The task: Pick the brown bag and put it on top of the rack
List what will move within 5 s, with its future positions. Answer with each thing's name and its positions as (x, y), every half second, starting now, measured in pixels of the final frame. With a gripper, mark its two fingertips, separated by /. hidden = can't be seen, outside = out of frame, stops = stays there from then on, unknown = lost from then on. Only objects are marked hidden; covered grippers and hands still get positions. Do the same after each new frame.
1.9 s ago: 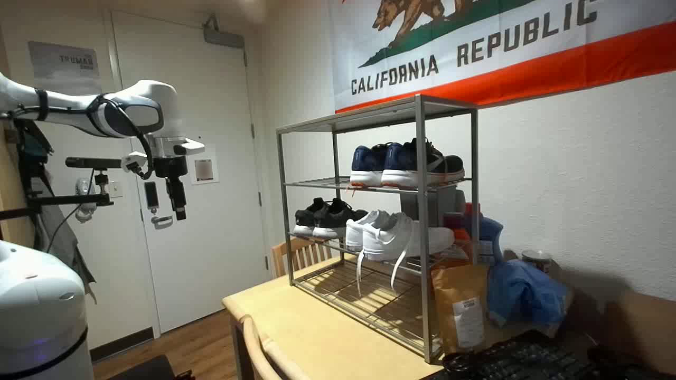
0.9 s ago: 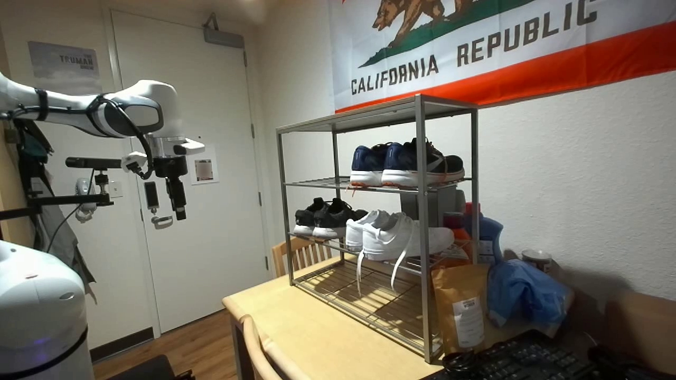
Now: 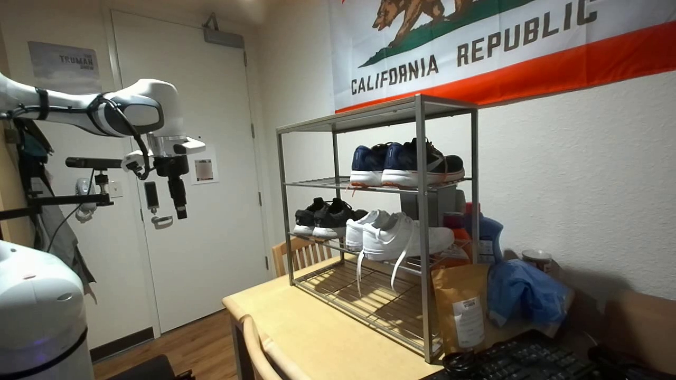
gripper: (182, 218)/(179, 209) (187, 215)/(193, 202) (192, 241)/(206, 222) (194, 254)/(212, 232) (198, 250)/(218, 228) (233, 246)/(264, 218) (281, 252)/(319, 221) (292, 246)/(330, 218) (326, 201)/(361, 183) (372, 199)/(409, 186) (399, 211)/(437, 202)

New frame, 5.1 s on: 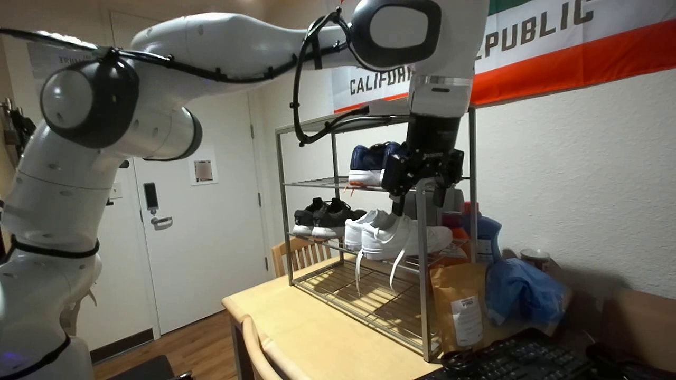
gripper: (399, 213)/(436, 205) (416, 224)/(448, 218) (424, 226)/(454, 219) (483, 247)/(502, 231) (518, 280)/(526, 258) (528, 290)/(517, 267) (539, 296)/(508, 275) (529, 295)/(501, 272) (506, 281)/(479, 261) (503, 287)/(475, 265) (498, 286)/(471, 261)

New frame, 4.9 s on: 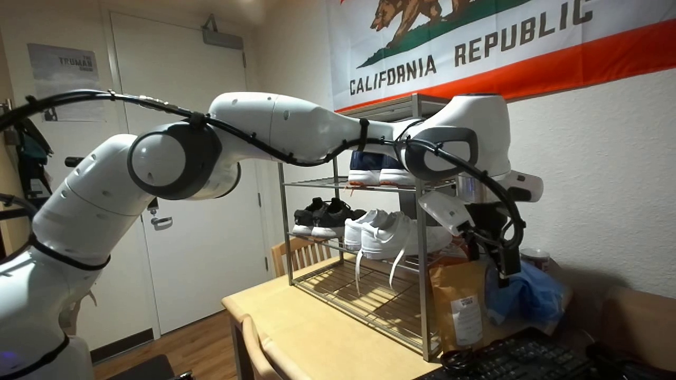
gripper: (502, 285)/(474, 261) (491, 292)/(465, 266) (481, 289)/(456, 262) (469, 293)/(447, 265) (463, 292)/(441, 263) (463, 291)/(441, 263) (467, 291)/(444, 263) (467, 286)/(445, 257) (464, 289)/(443, 259) (464, 291)/(443, 262) (465, 296)/(444, 267)

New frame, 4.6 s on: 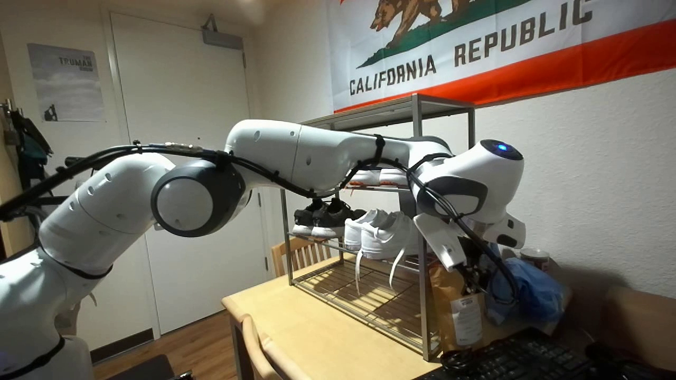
brown paper bag: (459, 306) (460, 307) (461, 308) (463, 308) (470, 305) (504, 276) (524, 232) (527, 183) (517, 138) (509, 122) (507, 130)
gripper: (464, 293)/(443, 263) (465, 297)/(444, 267) (460, 293)/(448, 276) (456, 285)/(456, 285) (464, 281)/(464, 281) (487, 243)/(486, 243) (501, 198)/(501, 197) (502, 153)/(501, 153) (488, 110)/(488, 110) (480, 94)/(479, 94) (480, 102)/(479, 101)

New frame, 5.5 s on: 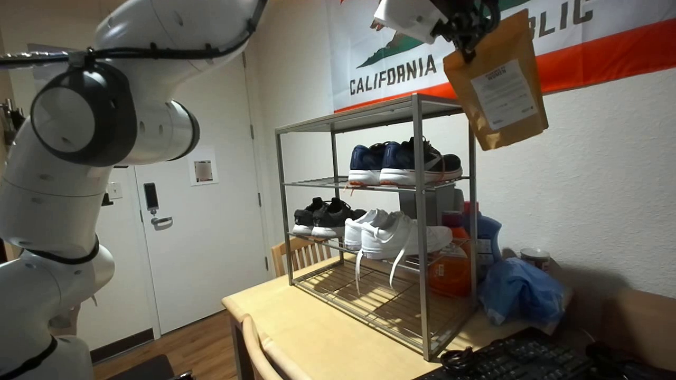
brown paper bag: (496, 83) (497, 49) (456, 39) (433, 29) (408, 28) (379, 41) (373, 39) (378, 38) (381, 44) (386, 45) (393, 35)
gripper: (469, 60)/(469, 59) (468, 17)/(467, 17) (431, 11)/(430, 11) (407, 5)/(406, 5) outside (358, 9)/(358, 9) (355, 3)/(354, 3) (362, 1)/(361, 1) (365, 10)/(364, 9) (368, 13)/(367, 13) outside

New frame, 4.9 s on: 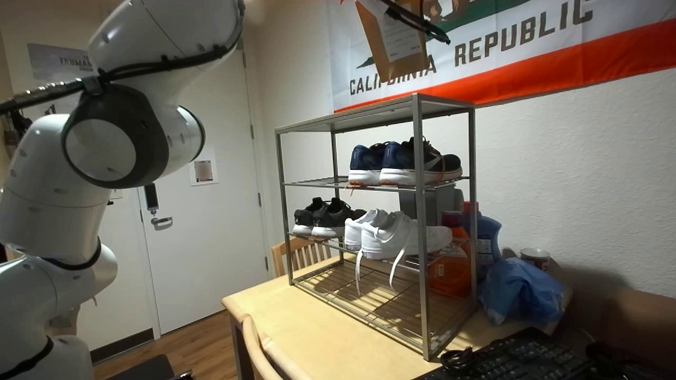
brown paper bag: (393, 34) (394, 44) (394, 54) (398, 53) (402, 53) stops
gripper: outside (377, 16)/(376, 15) (379, 24)/(379, 23) (385, 27)/(384, 27) (386, 28)/(384, 26) (393, 35)/(378, 18) (396, 19)/outside outside outside (374, 15)/outside (381, 41)/(352, 25)

